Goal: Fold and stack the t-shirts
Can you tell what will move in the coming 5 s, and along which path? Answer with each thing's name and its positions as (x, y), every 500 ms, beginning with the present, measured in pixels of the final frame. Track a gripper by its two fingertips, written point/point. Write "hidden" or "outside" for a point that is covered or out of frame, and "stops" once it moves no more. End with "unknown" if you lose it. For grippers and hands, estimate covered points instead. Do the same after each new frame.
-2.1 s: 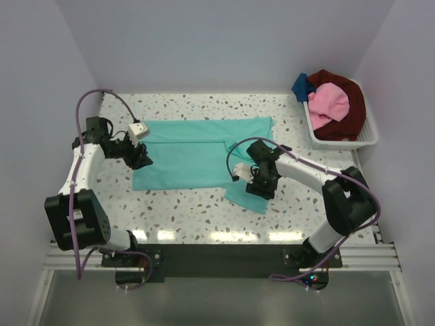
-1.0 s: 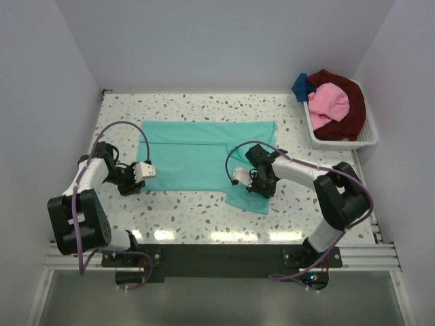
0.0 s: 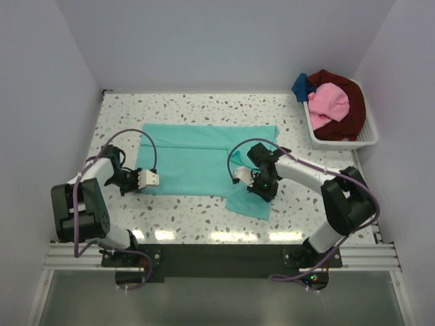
teal t-shirt: (209, 164) (207, 164) (205, 156) (203, 153) (203, 151) (202, 151) (202, 151) (202, 151) (202, 152) (202, 154) (203, 158)
robot's left gripper: (140, 191)/(140, 191) (137, 185)/(137, 185) (137, 166)/(137, 166) (136, 154)/(136, 154) (138, 147)/(138, 147) (139, 150)/(139, 150) (137, 150)/(138, 153) (134, 142)/(138, 147) (136, 159)/(140, 162) (137, 165)/(138, 165) (179, 143)/(181, 151)
robot's right gripper: (267, 201)/(267, 200) (267, 187)/(267, 186) (265, 167)/(265, 167) (263, 157)/(263, 156) (262, 151)/(263, 151) (262, 154)/(262, 154) (260, 151)/(260, 149) (267, 153)/(272, 148) (268, 172)/(272, 169) (272, 177)/(274, 177) (263, 165)/(267, 163)

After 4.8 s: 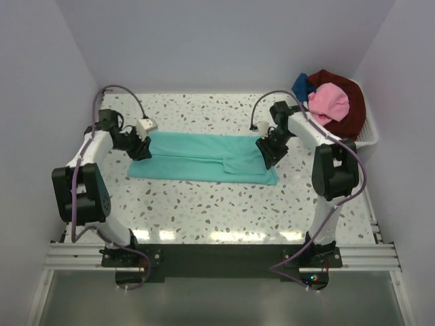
robot's left gripper: (150, 152)/(153, 156) (219, 155)/(217, 165) (231, 163)/(227, 172) (232, 168)/(227, 176) (231, 169)/(231, 169) (228, 149)/(228, 149) (229, 139)/(230, 142) (214, 133)/(217, 140) (169, 134)/(175, 139) (159, 139)/(166, 144) (157, 152)/(163, 156)
robot's right gripper: (267, 169)/(272, 165) (260, 172)/(265, 171) (261, 174)/(266, 174) (259, 173)/(264, 173) (260, 169)/(260, 169) (255, 151)/(258, 150) (259, 155)/(264, 155) (267, 168)/(273, 167) (270, 172)/(272, 171) (269, 173)/(274, 173) (271, 176)/(272, 175)

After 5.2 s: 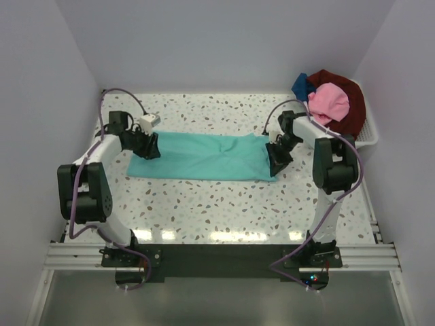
teal t-shirt: (203, 157) (206, 159) (210, 158) (212, 156) (211, 157) (201, 169) (202, 168) (208, 150) (208, 149) (226, 165) (226, 165)
robot's left gripper: (154, 151)/(160, 155) (147, 153)/(153, 157) (145, 156)/(151, 159) (158, 123)/(163, 129) (162, 139)/(163, 140) (148, 163)/(148, 163) (138, 155)/(141, 157) (159, 161)/(162, 166) (177, 169)/(178, 172) (209, 202)/(210, 206) (194, 199)/(192, 213)
robot's right gripper: (272, 175)/(272, 175) (277, 184)/(277, 184) (282, 176)/(282, 176) (280, 153)/(290, 149) (277, 154)/(286, 151) (255, 165)/(260, 161) (254, 154)/(257, 151) (248, 116)/(254, 109) (250, 103)/(261, 92) (253, 122)/(265, 113) (261, 177)/(265, 163)

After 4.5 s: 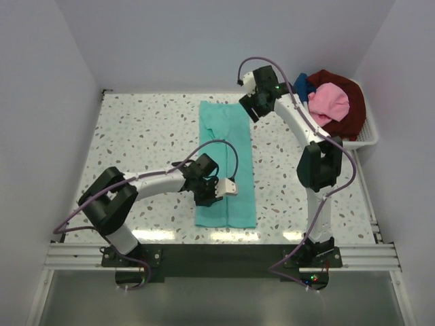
teal t-shirt: (226, 165) (226, 165) (226, 165) (226, 165) (224, 169) (223, 168) (223, 158) (222, 152) (222, 149) (222, 145) (222, 145)
robot's left gripper: (210, 201)/(210, 205) (195, 197)/(193, 210) (198, 221)/(191, 233) (205, 221)/(200, 229) (202, 227)/(202, 227) (206, 217)/(206, 217) (204, 186)/(204, 186) (204, 156)/(204, 156) (203, 151)/(203, 151) (204, 147)/(204, 147) (189, 120)/(192, 128)
robot's right gripper: (253, 119)/(266, 109) (259, 174)/(264, 161) (263, 233)/(254, 218) (255, 232)/(249, 225) (249, 226)/(249, 226) (247, 214)/(247, 214) (246, 184)/(246, 184) (242, 157)/(242, 156) (241, 153)/(241, 152) (242, 151)/(242, 150) (247, 151)/(246, 135)

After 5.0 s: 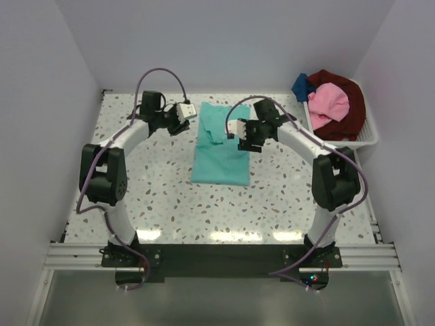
teal t-shirt: (222, 145) (222, 145) (222, 145) (224, 143) (225, 132) (232, 171) (237, 182) (231, 185) (229, 192) (226, 198) (225, 200)
robot's left gripper: (188, 121)/(191, 129) (198, 173)/(198, 182) (197, 177)/(196, 185) (198, 177)/(198, 177) (200, 152)/(200, 152) (199, 188)/(199, 188) (214, 166)/(214, 166) (208, 171)/(208, 171) (201, 182)/(201, 187) (222, 177)/(220, 187) (225, 190)/(223, 196)
robot's right gripper: (247, 150)/(246, 134) (242, 183)/(240, 173) (244, 189)/(243, 182) (244, 181)/(244, 181) (248, 159)/(248, 158) (259, 189)/(259, 188) (265, 178)/(265, 178) (257, 175)/(257, 175) (251, 193)/(253, 183) (232, 172)/(234, 171) (228, 177)/(230, 176)

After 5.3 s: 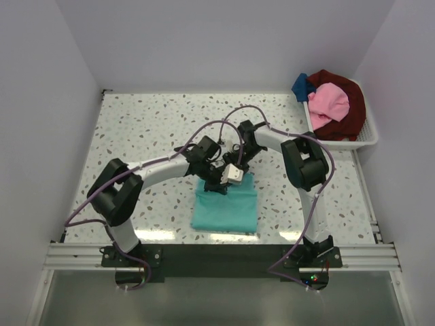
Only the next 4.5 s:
teal t-shirt: (225, 204) (226, 203) (225, 202) (224, 202) (223, 203) (223, 200) (226, 195) (227, 192) stops
robot's left gripper: (226, 193)/(226, 193) (226, 184)/(226, 185) (225, 177)/(225, 177) (224, 181)/(224, 181) (225, 182)/(224, 182) (226, 173)/(226, 174) (225, 164)/(224, 171) (210, 163)/(211, 174) (204, 156)/(207, 166) (206, 161)/(207, 166)
robot's right gripper: (227, 185)/(229, 184) (227, 188)/(229, 186) (227, 188)/(229, 187) (227, 178)/(230, 175) (231, 186)/(231, 185) (231, 187)/(231, 186) (233, 181)/(234, 178) (237, 163)/(241, 154) (249, 171)/(254, 162) (253, 172)/(254, 170)

